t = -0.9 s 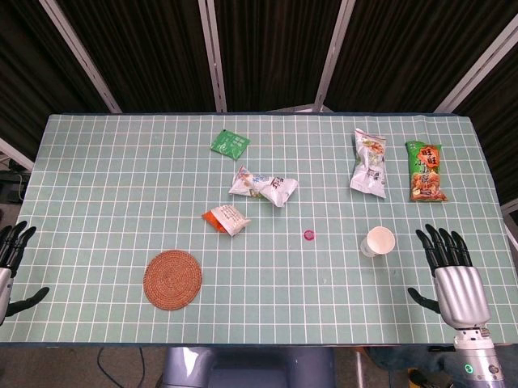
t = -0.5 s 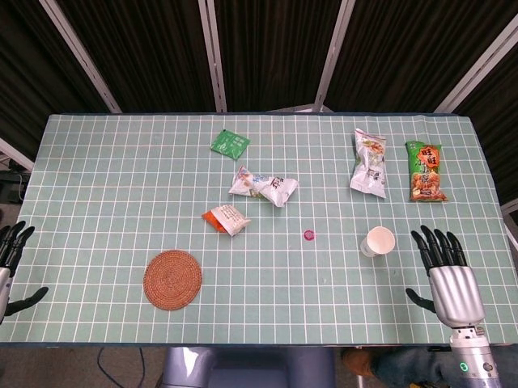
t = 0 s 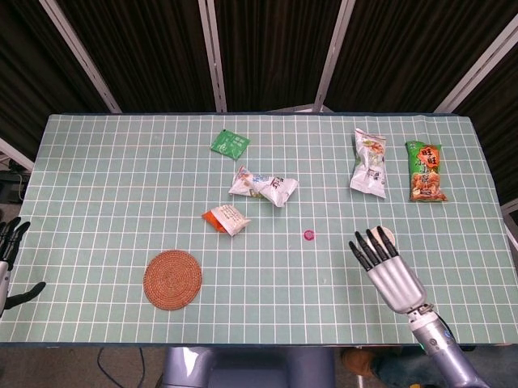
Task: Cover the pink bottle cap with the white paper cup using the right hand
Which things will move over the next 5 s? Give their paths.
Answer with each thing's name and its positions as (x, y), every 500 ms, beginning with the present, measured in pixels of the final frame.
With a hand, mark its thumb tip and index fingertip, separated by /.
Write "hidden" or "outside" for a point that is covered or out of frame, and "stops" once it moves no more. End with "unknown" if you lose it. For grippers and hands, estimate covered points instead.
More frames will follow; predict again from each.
white paper cup: (378, 242) (378, 242) (380, 241) (383, 241) (368, 243) (352, 249) (343, 260) (342, 250) (340, 240) (341, 237) (340, 235)
right robot hand: (380, 283)/(350, 242) (364, 275)/(325, 249) (393, 260)/(347, 238) (395, 255)/(357, 234) (376, 261)/(348, 232) (354, 266)/(336, 236) (343, 273)/(323, 240) (342, 282)/(315, 249) (341, 277)/(306, 250) (345, 258)/(301, 237) (346, 248)/(303, 234)

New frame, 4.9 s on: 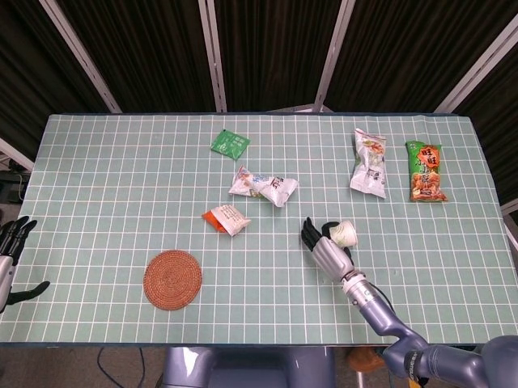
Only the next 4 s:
white paper cup: (340, 235) (339, 235) (341, 234) hidden (303, 222) (298, 226) (303, 224) (307, 228) (310, 231)
right robot hand: (346, 248)/(303, 234) (344, 246)/(307, 234) (344, 244)/(312, 234) (329, 245)/(307, 220) (304, 234)/(296, 205) (294, 234)/(289, 205) (299, 233)/(295, 204) (304, 239)/(299, 203) (307, 245)/(301, 202)

